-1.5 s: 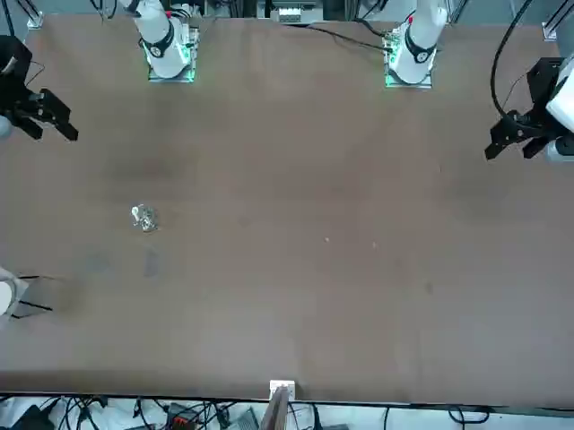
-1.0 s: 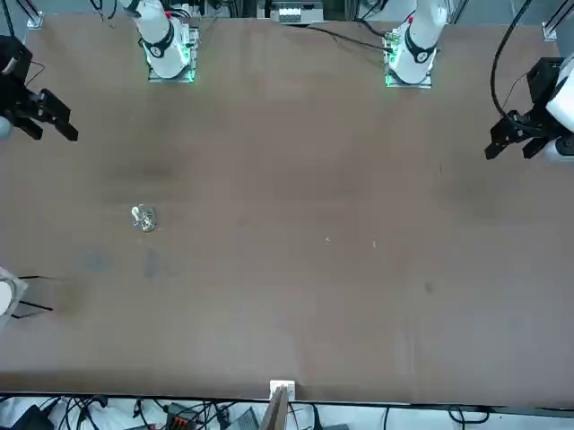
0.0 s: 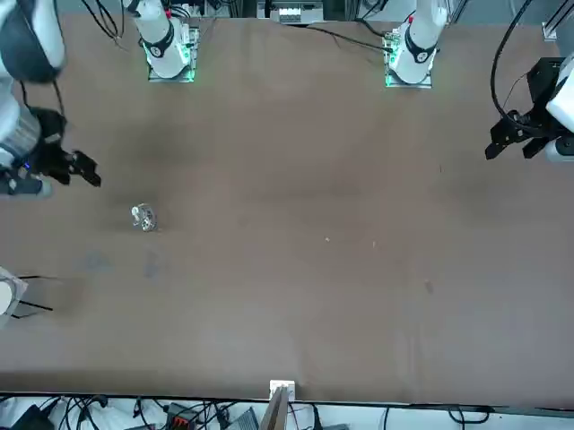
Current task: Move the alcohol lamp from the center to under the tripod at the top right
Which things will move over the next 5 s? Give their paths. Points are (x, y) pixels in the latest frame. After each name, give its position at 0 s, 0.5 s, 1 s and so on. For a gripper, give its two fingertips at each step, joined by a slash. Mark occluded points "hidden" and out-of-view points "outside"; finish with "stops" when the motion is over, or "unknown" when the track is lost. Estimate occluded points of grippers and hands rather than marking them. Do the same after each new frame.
left gripper: (98, 185)/(67, 183) (117, 198)/(89, 198) (135, 212)/(110, 212) (140, 214)/(117, 214) (145, 215)/(123, 217) (147, 217)/(128, 218) (146, 219)/(131, 219) (146, 218)/(133, 218) (146, 217)/(134, 218) (146, 217)/(134, 217) (142, 218)/(130, 219)

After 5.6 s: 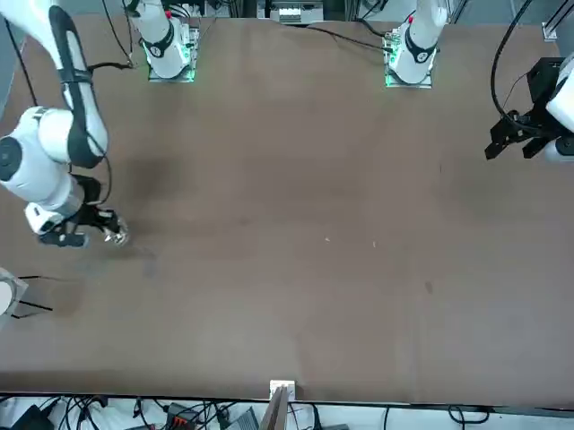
glass alcohol lamp: (117, 233) (86, 259) (66, 268) (54, 270) (55, 270) (54, 271) (54, 271) (54, 271) (54, 271) (51, 273) (48, 275)
left gripper: (119, 231)/(106, 231) (87, 259)/(74, 256) (66, 269)/(54, 266) (54, 272)/(43, 269) (54, 271)/(43, 270) (55, 268)/(43, 267) (68, 255)/(54, 257) (78, 249)/(64, 254) (78, 254)/(63, 261) (73, 260)/(57, 266) (68, 267)/(52, 272)

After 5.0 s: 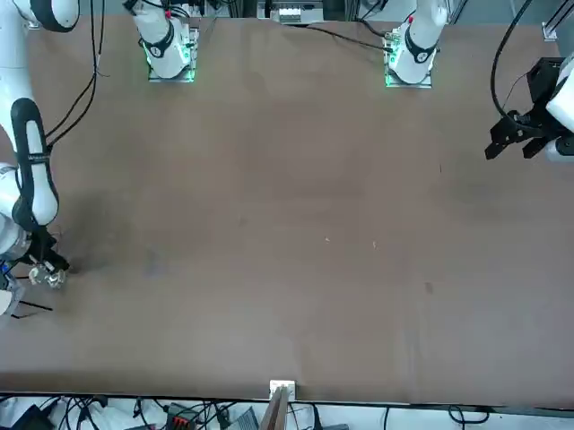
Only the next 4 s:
glass alcohol lamp: (48, 275) (39, 289) (32, 298) (28, 303) stops
left gripper: (68, 267)/(52, 272) (56, 281)/(39, 284) (48, 290)/(32, 291) (46, 294)/(30, 294) (57, 293)/(39, 293) (63, 265)/(48, 269) (59, 223)/(45, 222) (60, 184)/(39, 180) (66, 153)/(29, 151)

